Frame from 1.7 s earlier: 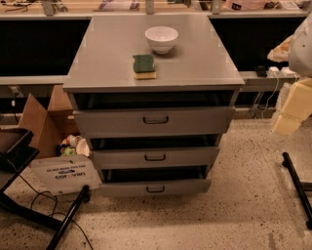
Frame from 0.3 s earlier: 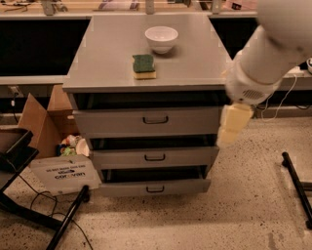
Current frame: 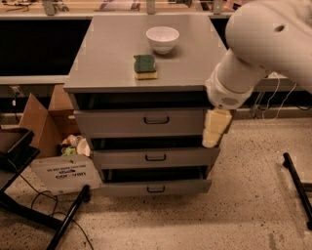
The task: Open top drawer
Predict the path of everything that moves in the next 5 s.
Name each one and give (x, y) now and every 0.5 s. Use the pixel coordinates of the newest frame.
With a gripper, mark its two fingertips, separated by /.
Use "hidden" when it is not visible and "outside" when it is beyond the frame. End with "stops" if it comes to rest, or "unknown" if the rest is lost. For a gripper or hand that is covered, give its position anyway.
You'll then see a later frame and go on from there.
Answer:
gray drawer with black handle: (154, 115) (154, 115) (154, 115) (154, 115) (154, 115) (154, 116) (155, 117) (155, 122) stops
robot gripper with yellow fingers: (209, 146)/(206, 140) (201, 144)/(199, 137) (198, 145)/(197, 138) (198, 147)/(196, 142) (195, 147)/(194, 142) (193, 146)/(192, 141) (194, 144)/(193, 139) (196, 140)/(195, 135) stops

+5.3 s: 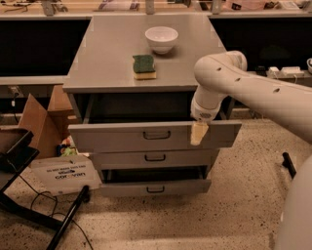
gray drawer with black handle: (155, 124) (155, 124) (155, 129) (155, 135) (156, 139) (156, 142) (156, 146) stops
robot gripper with yellow fingers: (195, 145)/(194, 139) (197, 155)/(196, 149) (199, 160)/(198, 154) (202, 163)/(200, 157) (204, 171)/(203, 165) (206, 175)/(204, 169) (208, 183)/(206, 176) (207, 183)/(206, 176) (207, 185)/(205, 178) (208, 196)/(206, 188) (216, 203)/(215, 196)

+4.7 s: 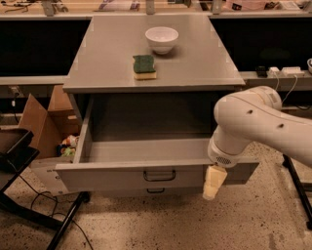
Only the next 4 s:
gray drawer with black handle: (156, 145) (156, 147) (157, 149) (157, 152) (157, 155) (157, 162) (157, 167) (157, 169) (157, 169)
robot gripper with yellow fingers: (208, 199)/(207, 192) (221, 205)/(219, 198) (226, 206)/(224, 198) (229, 203)/(227, 196) (231, 201)/(229, 193) (231, 202)/(229, 194) (232, 207)/(230, 199) (234, 211)/(232, 203) (236, 208)/(233, 199)

